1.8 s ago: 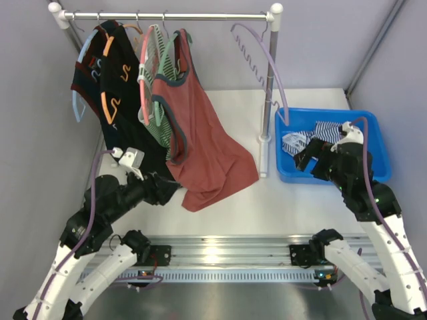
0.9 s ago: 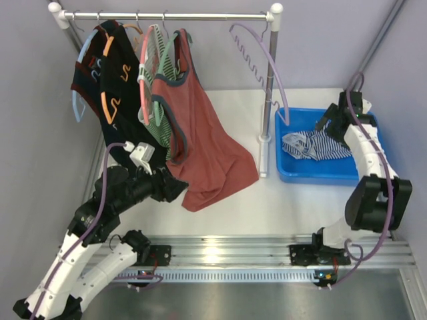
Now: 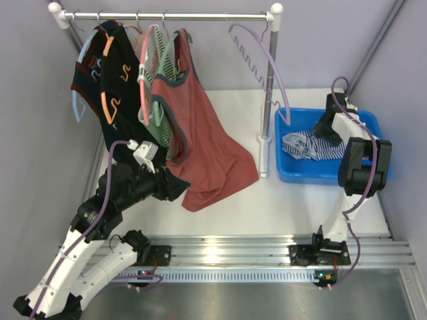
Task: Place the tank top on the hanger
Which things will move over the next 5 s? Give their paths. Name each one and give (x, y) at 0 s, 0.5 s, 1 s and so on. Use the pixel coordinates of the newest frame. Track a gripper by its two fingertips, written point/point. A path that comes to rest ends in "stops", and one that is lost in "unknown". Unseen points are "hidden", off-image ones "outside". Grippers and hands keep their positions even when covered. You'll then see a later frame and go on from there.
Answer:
blue and white striped tank top: (322, 143) (322, 143) (323, 123) (359, 118) (328, 158) (299, 178) (276, 189) (256, 199) stops
robot's left gripper: (178, 179)/(190, 182) (179, 180)/(191, 184) (180, 179)/(191, 183) (181, 178)/(192, 182) (180, 178)/(192, 183) (174, 178)/(186, 181) (173, 177)/(185, 178) (225, 192)/(236, 198) (293, 203)/(303, 215) (305, 208)/(312, 221) (306, 205)/(308, 209)
robot's right gripper: (319, 138)/(332, 146) (325, 143)/(325, 143) (355, 93)/(355, 93) (403, 63)/(403, 63) (338, 107)/(338, 107) (232, 167)/(232, 167) (215, 177)/(230, 176) (277, 172)/(293, 177) (309, 151)/(323, 156) (308, 160)/(323, 163) (310, 163)/(325, 166)

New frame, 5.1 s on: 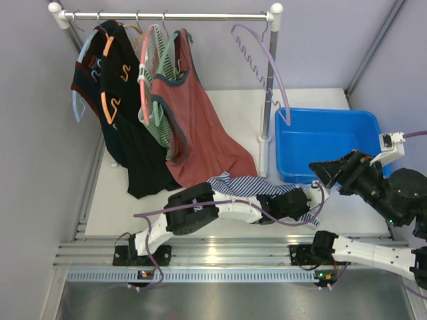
blue and white striped tank top: (256, 199) (259, 199) (254, 191) (230, 185) (231, 189) stops
robot's left gripper: (307, 206)/(307, 206) (300, 197)/(300, 197) (250, 157)/(250, 157) (209, 162)/(209, 162) (195, 205)/(203, 204) (189, 193)/(199, 193) (185, 191)/(196, 192) stops
robot's right gripper: (310, 163)/(325, 166) (308, 164)/(323, 166) (287, 160)/(307, 162) (263, 166)/(285, 167) (258, 163)/(279, 160) (271, 98)/(299, 95) (262, 73)/(282, 68) (265, 72)/(280, 68) (263, 76)/(274, 73) (268, 75)/(270, 74) (268, 71)/(270, 71)

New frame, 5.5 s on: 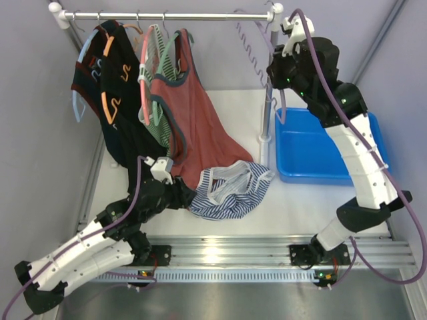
blue and white striped tank top: (232, 191) (232, 191) (232, 191) (232, 191) (231, 191) (230, 190) (229, 191) (227, 192) (222, 194) (218, 197) (218, 197)
lilac plastic hanger: (263, 61) (268, 90) (276, 137) (280, 170) (278, 185) (268, 199) (256, 201) (243, 198) (231, 197) (226, 198) (225, 197)
robot's left gripper: (185, 192)/(196, 193) (191, 189)/(202, 189) (203, 182)/(215, 184) (205, 182)/(215, 184) (204, 179)/(204, 179) (203, 174)/(203, 174) (202, 175)/(202, 175) (202, 177)/(202, 177) (195, 180)/(195, 180) (194, 183)/(201, 186) (190, 181)/(200, 186)
robot's right gripper: (269, 68)/(272, 68) (274, 95)/(276, 94) (290, 160)/(292, 160) (291, 174)/(293, 174) (290, 188)/(292, 187) (282, 203)/(283, 202) (272, 203)/(273, 202) (254, 201)/(255, 200) (244, 199)/(245, 198) (238, 202)/(239, 201) (237, 202)/(238, 201)

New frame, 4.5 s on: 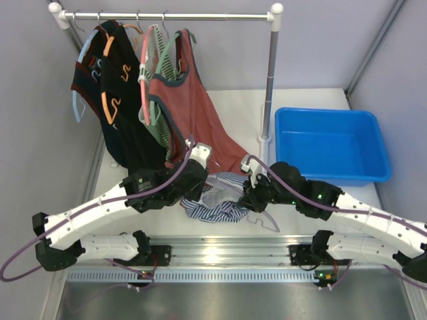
lilac plastic hanger: (226, 198) (225, 197) (219, 195) (217, 195) (216, 196) (212, 197) (210, 200) (209, 201) (207, 199) (203, 193) (201, 190)
robot's left gripper: (193, 183)/(202, 187) (190, 181)/(200, 185) (203, 177)/(213, 182) (205, 173)/(215, 178) (213, 176)/(213, 176) (209, 180)/(209, 180) (207, 181)/(207, 181) (207, 182)/(207, 182) (206, 181)/(206, 181) (198, 174)/(198, 174) (195, 170)/(195, 170)
robot's right gripper: (238, 202)/(239, 201) (237, 202)/(238, 201) (231, 200)/(232, 199) (230, 201)/(231, 200) (229, 202)/(230, 201) (230, 200)/(240, 189) (256, 183)/(266, 181) (245, 195)/(253, 193) (245, 196)/(247, 196) (254, 192)/(254, 192) (258, 198)/(258, 198)

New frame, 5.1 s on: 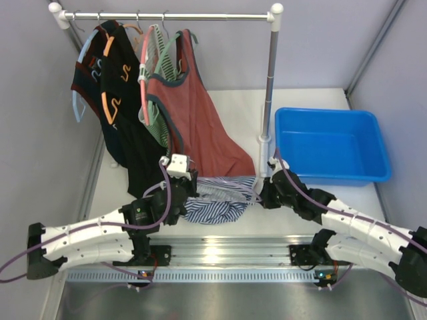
lilac plastic hanger: (202, 189) (200, 190) (199, 189) (198, 188) (199, 183) (198, 180) (196, 180) (194, 182) (194, 184) (199, 185) (206, 188)
robot's left gripper: (196, 170)/(196, 170) (196, 170)/(196, 170) (194, 170)/(194, 170) (193, 171)/(193, 171) (194, 166)/(194, 166) (189, 162)/(189, 162) (187, 163)/(187, 163) (185, 165)/(185, 165) (186, 167)/(186, 167) (188, 168)/(188, 168) (198, 169)/(198, 169)
robot's right gripper: (257, 199)/(258, 199) (256, 201)/(256, 201) (252, 200)/(252, 200) (252, 199)/(252, 199) (251, 202)/(251, 202) (252, 204)/(252, 204) (255, 206)/(255, 206) (259, 194)/(259, 194) (263, 191)/(263, 191) (265, 188)/(265, 188) (255, 182)/(255, 182)

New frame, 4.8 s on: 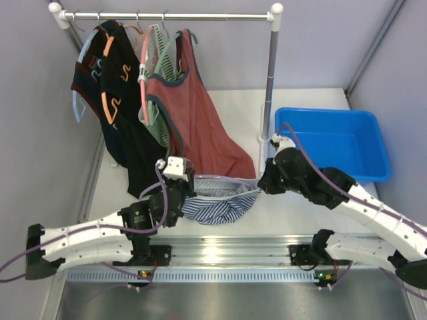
blue and white striped tank top: (216, 199) (220, 199) (223, 196) (225, 191) (230, 190) (234, 189) (239, 188) (243, 187) (245, 185) (246, 177) (246, 153)
lilac plastic hanger: (202, 187) (213, 190) (221, 178) (227, 170) (235, 167) (239, 165) (245, 161) (252, 159) (258, 155) (258, 145) (258, 117)
robot's left gripper: (193, 168)/(193, 168) (212, 171)/(212, 171) (218, 157)/(218, 157) (224, 147)/(224, 147) (232, 136)/(232, 136) (241, 137)/(241, 137) (249, 134)/(249, 134) (253, 130)/(253, 130) (249, 126)/(264, 134) (227, 126)/(246, 136) (191, 117)/(214, 125)
robot's right gripper: (259, 184)/(259, 184) (254, 176)/(254, 176) (255, 166)/(257, 166) (259, 160)/(272, 150) (260, 167)/(269, 151) (260, 172)/(266, 163) (268, 174)/(269, 171) (268, 172)/(271, 168) (271, 167)/(273, 165) (268, 157)/(270, 156) (267, 124)/(269, 123)

